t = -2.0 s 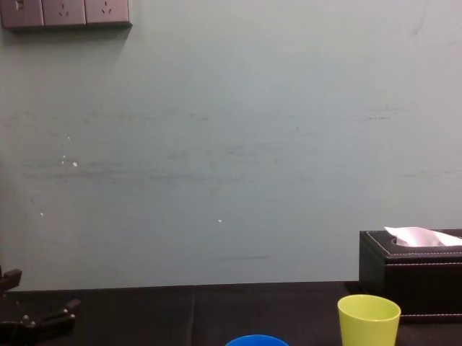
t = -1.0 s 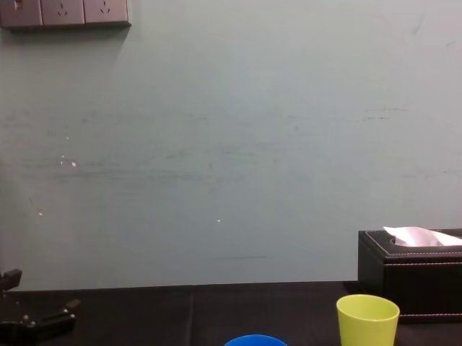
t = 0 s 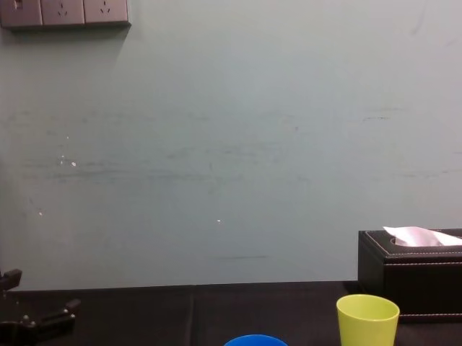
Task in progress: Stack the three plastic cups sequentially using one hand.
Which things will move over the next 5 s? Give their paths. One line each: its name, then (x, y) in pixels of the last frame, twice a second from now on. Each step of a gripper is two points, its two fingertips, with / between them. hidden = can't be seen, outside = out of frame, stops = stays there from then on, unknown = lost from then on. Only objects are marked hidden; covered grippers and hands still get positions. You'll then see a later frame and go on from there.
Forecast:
purple plastic cup: hidden hidden hidden hidden hidden (417, 294) (408, 253) (389, 256) (370, 258) (369, 262) (369, 268)
right gripper: outside outside outside outside outside (396, 297)/(436, 274) (386, 246)/(425, 228) (367, 250)/(404, 231) (348, 254)/(383, 234) (347, 258)/(382, 238) (348, 264)/(381, 244)

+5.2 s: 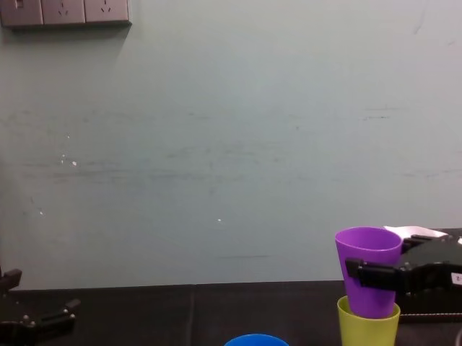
purple plastic cup: (369, 271) (366, 281) (363, 286) (365, 293) (368, 313) (369, 317) stops
right gripper: (348, 267)/(381, 247) (345, 278)/(378, 257) (341, 284)/(376, 263) (340, 285)/(378, 261) (338, 286)/(384, 259) (348, 273)/(393, 246) (357, 309)/(401, 270) (339, 345)/(371, 333) outside outside outside

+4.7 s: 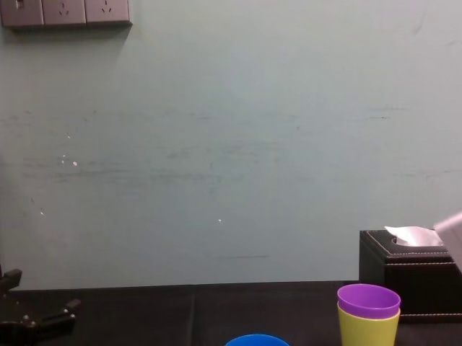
blue plastic cup: (257, 342) (257, 342) (257, 342) (257, 342) (257, 342) (256, 341) (256, 340) (267, 328) (284, 305) (313, 260) (334, 257)
right gripper: outside outside outside outside outside outside outside outside (259, 310)/(293, 284) (288, 259)/(322, 236) (310, 255)/(345, 234)

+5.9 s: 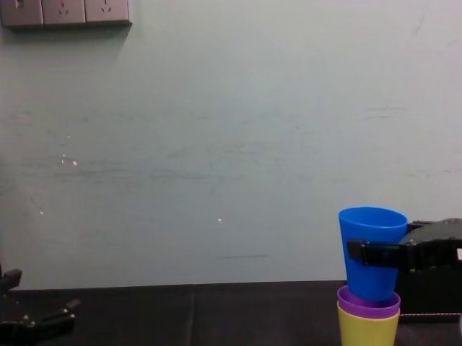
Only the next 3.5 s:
blue plastic cup: (373, 252) (372, 258) (371, 268) (370, 276) (369, 289) (369, 308) stops
right gripper: (349, 249)/(385, 231) (349, 255)/(385, 236) (349, 266)/(384, 246) (348, 274)/(383, 255) (346, 277)/(385, 256) (343, 278)/(388, 254) (365, 270)/(411, 247) (416, 276)/(445, 253)

